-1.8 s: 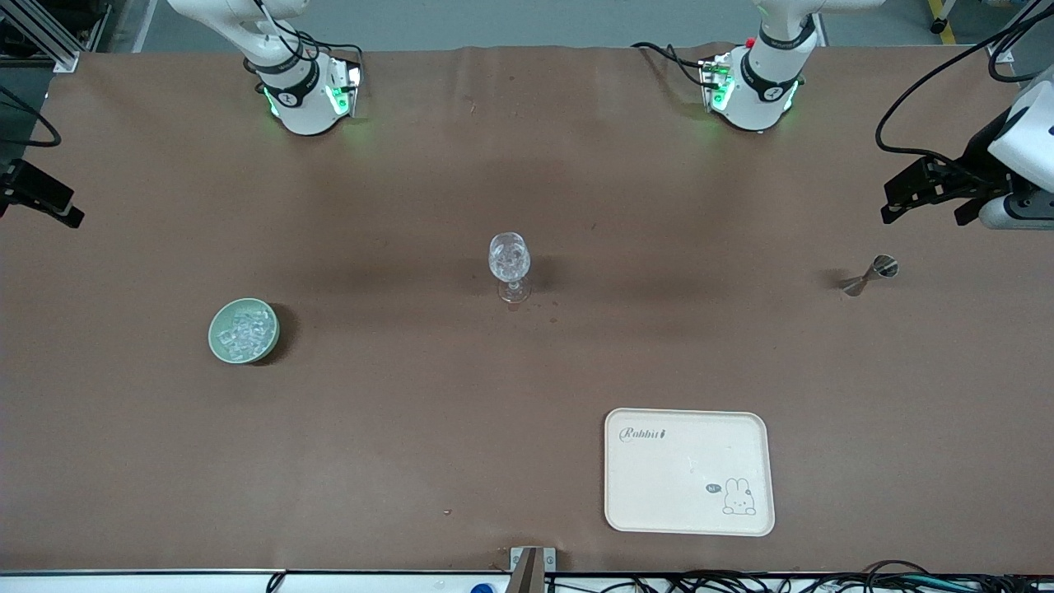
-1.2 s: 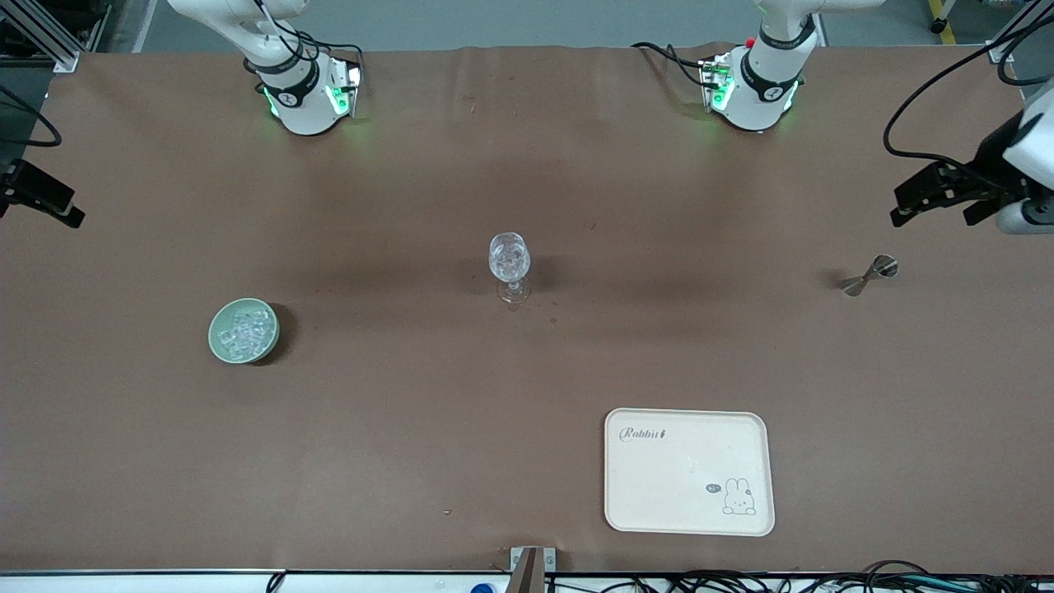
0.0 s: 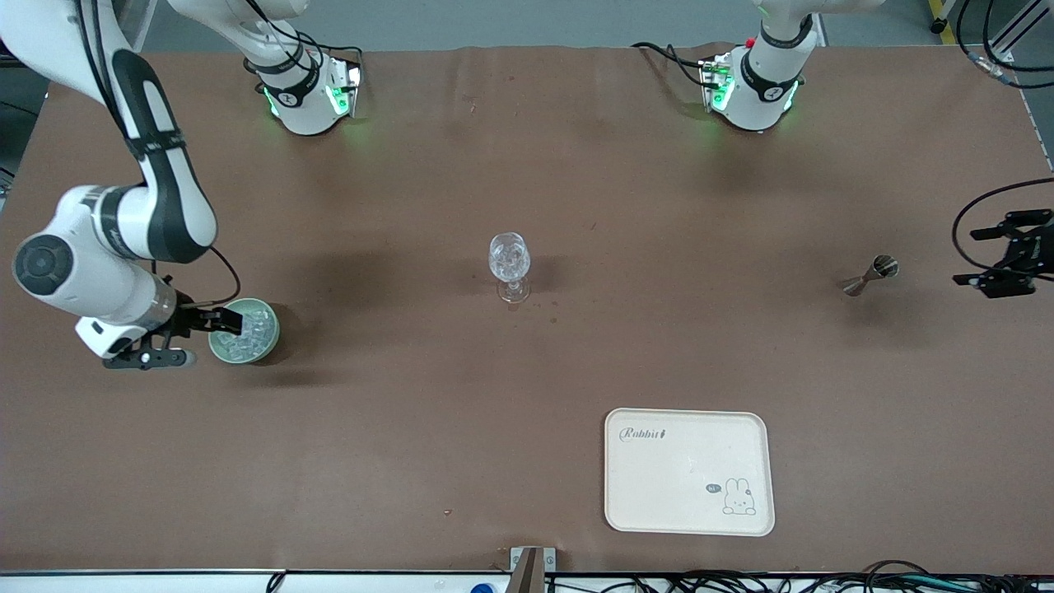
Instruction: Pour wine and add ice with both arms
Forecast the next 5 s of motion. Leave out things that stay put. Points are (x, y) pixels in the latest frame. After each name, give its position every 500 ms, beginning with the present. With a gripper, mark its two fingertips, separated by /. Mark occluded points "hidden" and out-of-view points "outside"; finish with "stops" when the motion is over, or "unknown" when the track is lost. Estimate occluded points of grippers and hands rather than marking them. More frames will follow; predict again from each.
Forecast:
steel jigger: (870, 275) (870, 275) (870, 275) (870, 275) (870, 275) (870, 275) (873, 276) (862, 282) (812, 290) (718, 281) (626, 252)
robot's left gripper: (958, 279)/(973, 238) (916, 296)/(924, 255) (898, 292)/(898, 255) (870, 298)/(864, 262) (868, 294)/(861, 262) (863, 284)/(860, 273) (864, 284)/(861, 274) (862, 290)/(859, 278) (815, 295)/(814, 282) (704, 295)/(705, 281) (619, 261)/(623, 249)
robot's right gripper: (185, 332)/(233, 330) (211, 339)/(252, 334) (221, 339)/(252, 335) (225, 338)/(253, 333) (226, 338)/(252, 334) (227, 341)/(253, 337) (228, 338)/(254, 334) (235, 339)/(246, 338) (232, 337)/(243, 336) (182, 333)/(195, 333) (99, 285)/(114, 286)

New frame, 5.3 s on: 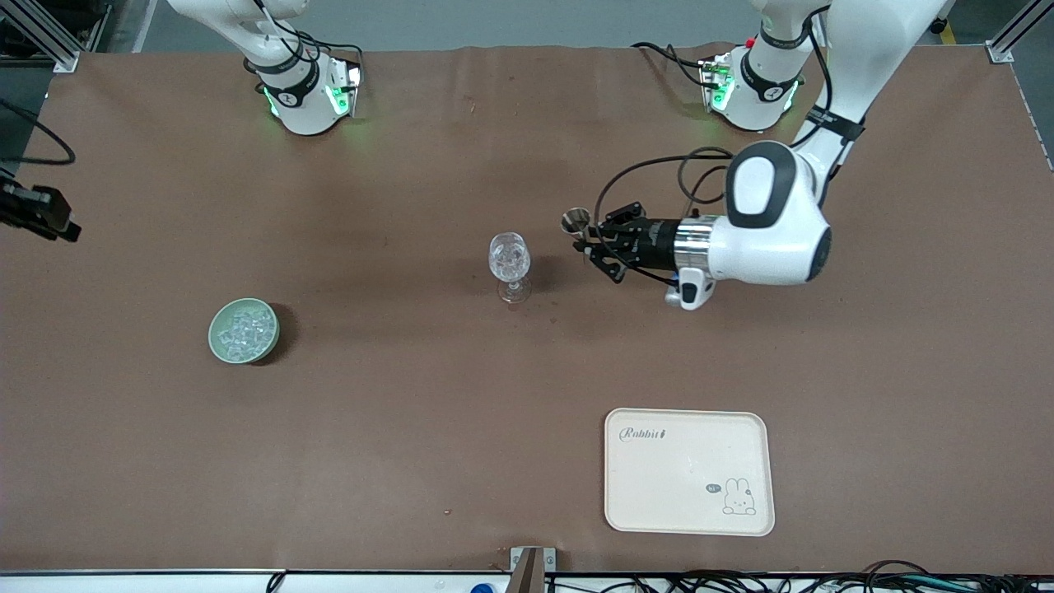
steel jigger: (578, 231) (549, 238) (534, 260) (529, 255) (531, 254) (538, 260) (543, 264) (541, 259) (550, 260) (564, 264) (577, 268)
robot's left gripper: (577, 246)/(582, 234) (551, 253)/(555, 241) (542, 275)/(545, 262) (533, 267)/(537, 256) (537, 270)/(542, 259) (538, 270)/(543, 259) (541, 272)/(545, 262) (539, 266)/(543, 256) (539, 268)/(543, 258) (531, 258)/(536, 248) (568, 275)/(571, 264)
robot's right gripper: (59, 238)/(76, 239) (68, 236)/(84, 237) (73, 233)/(90, 234) (75, 233)/(92, 234) stops

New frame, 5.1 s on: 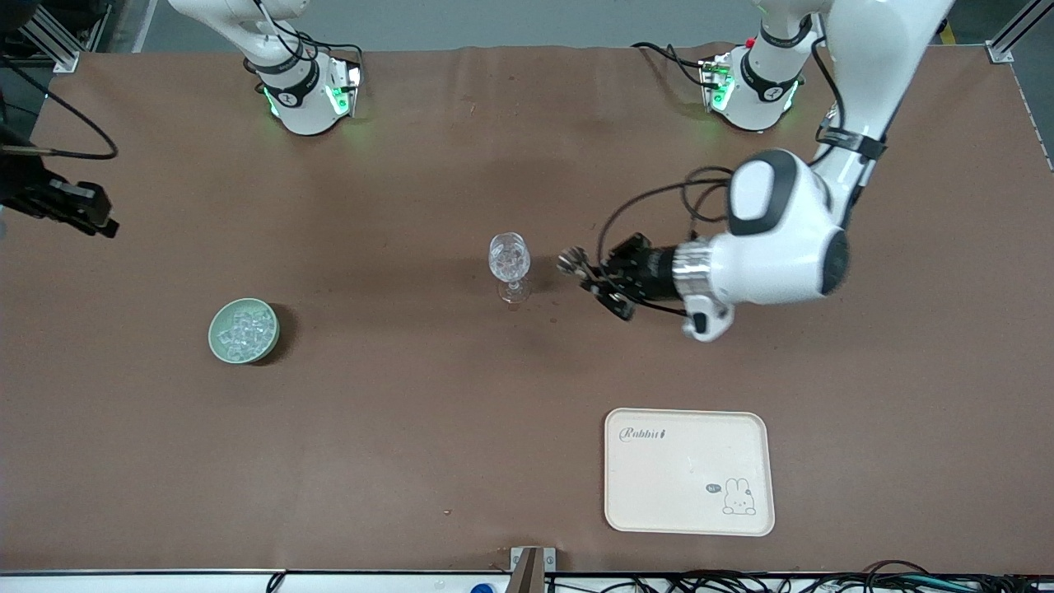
steel jigger: (580, 269) (634, 337) (688, 406) (724, 451) (734, 462) (739, 464) stops
robot's left gripper: (587, 287)/(591, 276) (683, 367)/(682, 354) (714, 437)/(710, 425) (718, 464)/(712, 453) (727, 471)/(721, 461) (752, 489)/(727, 455) (784, 481)/(750, 438) (801, 454)/(784, 407) (842, 451)/(844, 405) (885, 425)/(903, 383) (872, 337)/(924, 320)
robot's right gripper: (100, 231)/(116, 233) (264, 222)/(278, 226) (424, 236)/(436, 240) (480, 241)/(492, 245) (493, 247)/(504, 251) (495, 248)/(506, 252) (496, 250)/(508, 254) (495, 251)/(510, 256) (492, 251)/(516, 260) (444, 254)/(495, 273) (233, 255)/(292, 281)

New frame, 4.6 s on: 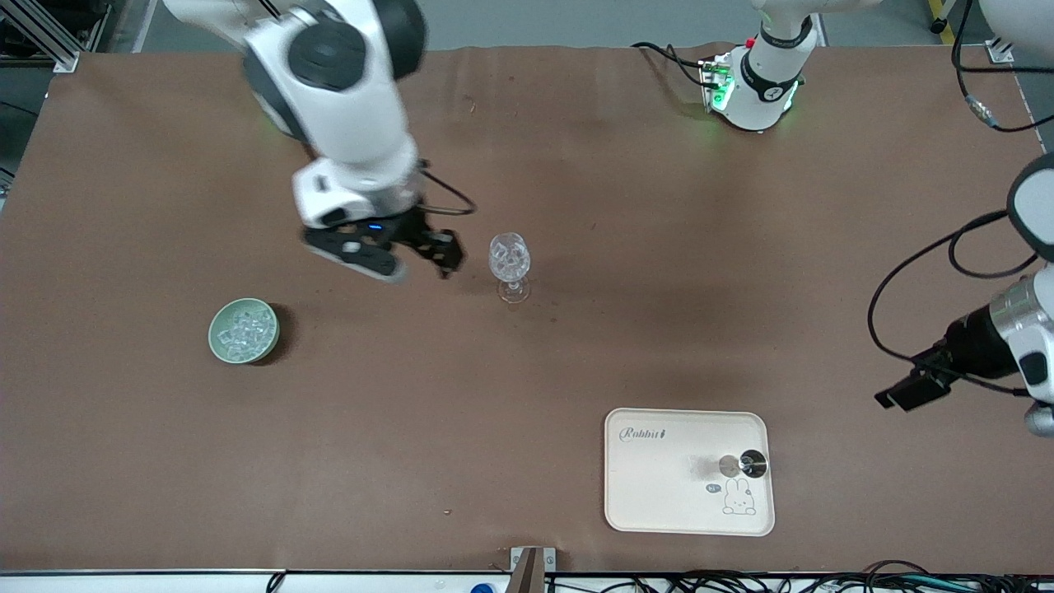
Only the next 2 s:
robot's left gripper: (882, 403)/(913, 367) (866, 303)/(924, 295) (869, 219)/(934, 222) (881, 225)/(951, 226) (874, 237)/(943, 237)
robot's right gripper: (396, 253)/(449, 274) (177, 260)/(238, 286) (43, 244)/(112, 261) (7, 236)/(77, 250) (8, 234)/(79, 246)

